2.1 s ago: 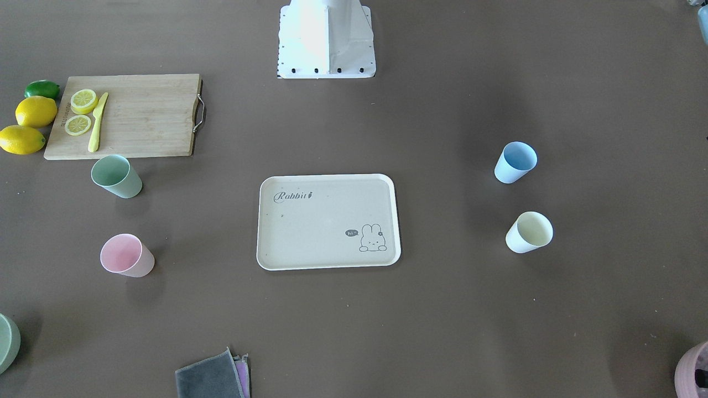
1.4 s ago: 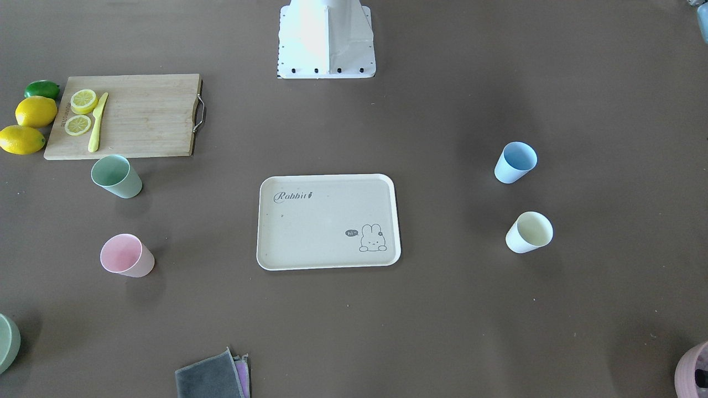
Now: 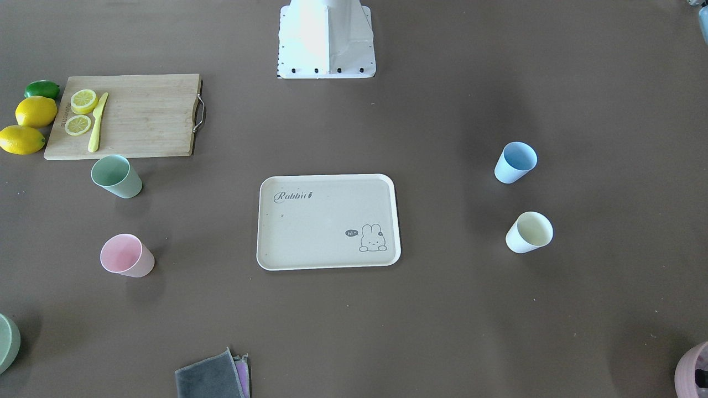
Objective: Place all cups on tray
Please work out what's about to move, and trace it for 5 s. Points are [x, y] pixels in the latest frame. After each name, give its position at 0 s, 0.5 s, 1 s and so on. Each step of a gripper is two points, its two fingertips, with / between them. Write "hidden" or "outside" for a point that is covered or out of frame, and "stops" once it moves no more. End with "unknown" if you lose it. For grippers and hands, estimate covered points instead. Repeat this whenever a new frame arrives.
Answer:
green cup: [116, 176] [116, 176] [116, 176] [116, 176] [116, 176] [116, 176] [116, 176] [116, 176] [116, 176] [131, 168] [158, 165]
robot's left gripper: outside outside/[707, 145] outside/[707, 148] outside outside/[707, 163] outside/[697, 169] outside/[695, 169] outside/[695, 170] outside/[695, 170] outside/[693, 170] [681, 183]/[640, 178]
robot's right gripper: outside outside outside outside outside [38, 171]/outside [88, 169]/[47, 175] [110, 167]/[71, 173] [110, 172]/[84, 175] [113, 169]/[112, 170] [146, 158]/[145, 158]

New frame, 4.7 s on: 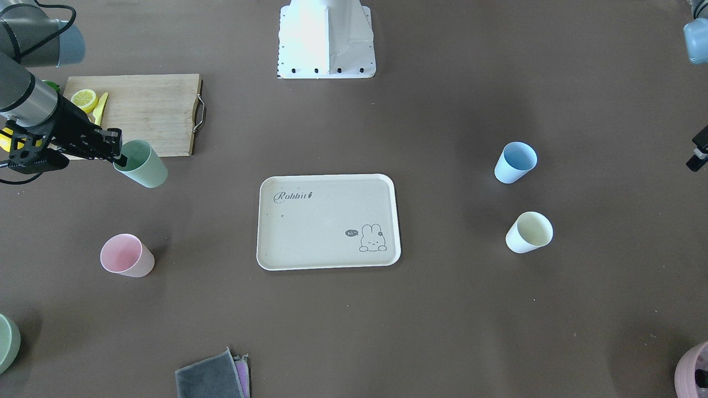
green cup: [140, 164] [172, 166] [203, 168] [234, 170] [247, 178] [258, 184] [269, 187] [279, 190] [286, 192] stops
blue cup: [515, 163] [515, 163] [515, 163] [515, 163] [515, 163] [510, 164] [490, 169] [471, 175] [446, 180] [403, 182] [379, 183]
robot's left gripper: outside/[685, 171] [637, 184]/[599, 179] [575, 175]/[541, 168] [553, 169]/[522, 160] [540, 169]/[514, 162] [526, 168]/[515, 165] [517, 173]/[516, 173] [487, 183]/[485, 183] [460, 185]/[458, 185] [416, 186]/[415, 186] [385, 188]/[384, 188]
robot's right gripper: [125, 164]/[124, 164] [163, 157]/[162, 157] [195, 158]/[194, 158] [218, 168]/[217, 168] [237, 177]/[235, 177] [241, 183]/[240, 183] [254, 188]/[253, 188] [270, 188]/[269, 188] [279, 186]/[266, 187] [272, 197]/[229, 196] [195, 226]/[148, 224]

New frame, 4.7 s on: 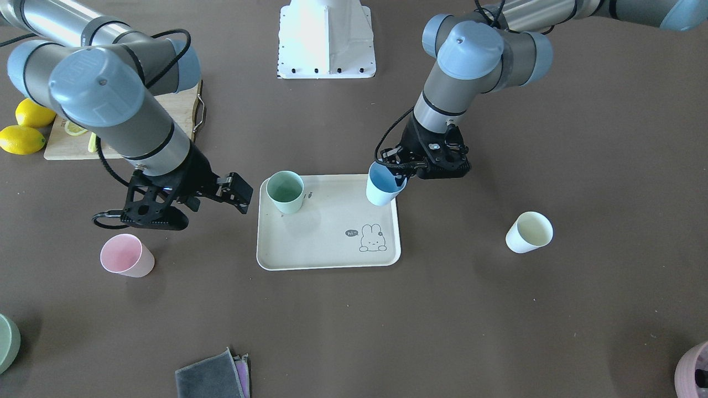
blue cup: [385, 184] [375, 182] [365, 181] stops
pink cup: [127, 255] [127, 255] [127, 255] [127, 255] [127, 255] [130, 254] [138, 248] [174, 244] [212, 241] [247, 238] [256, 239]
robot's left gripper: [397, 186]/[396, 186] [378, 185]/[377, 185] [374, 184]/[368, 184] [404, 192]/[364, 193] [429, 202]/[385, 202] [460, 213]/[413, 211] [508, 225]/[460, 222] [565, 245]/[514, 239] [598, 261]/[550, 252] [574, 251]/[534, 244] [570, 245]/[532, 239]
robot's right gripper: [244, 209]/[200, 207] [165, 234]/[117, 232] [132, 242]/[83, 239] [120, 245]/[72, 242] [124, 244]/[79, 243] [128, 244]/[88, 243] [124, 247]/[121, 247] [143, 249]/[141, 249] [197, 242]/[195, 242] [233, 236]/[232, 236] [246, 238]/[244, 238]

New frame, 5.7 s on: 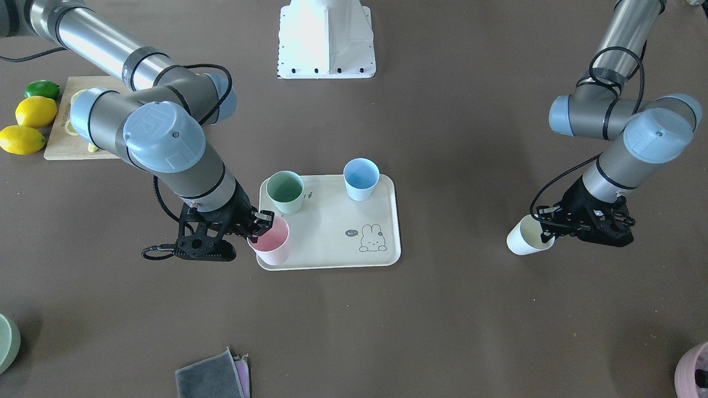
cream cup: [530, 234] [510, 239] [491, 243] [463, 244] [409, 234] [376, 225] [362, 218] stops
robot's left gripper: [544, 242]/[537, 241] [538, 246]/[537, 246] [519, 254]/[517, 254] [475, 251]/[473, 251] [415, 241]/[414, 241] [383, 227]/[382, 227] [382, 226]/[371, 225] [451, 255]/[405, 247] [559, 274]/[509, 263] [687, 259]/[634, 250] outside
robot's right gripper: [255, 239]/[253, 238] [261, 234]/[260, 234] [268, 231]/[266, 231] [276, 234]/[252, 234] [241, 253]/[196, 251] [177, 270]/[129, 270] [145, 274]/[96, 276] [96, 263]/[45, 268] [42, 254]/outside outside outside

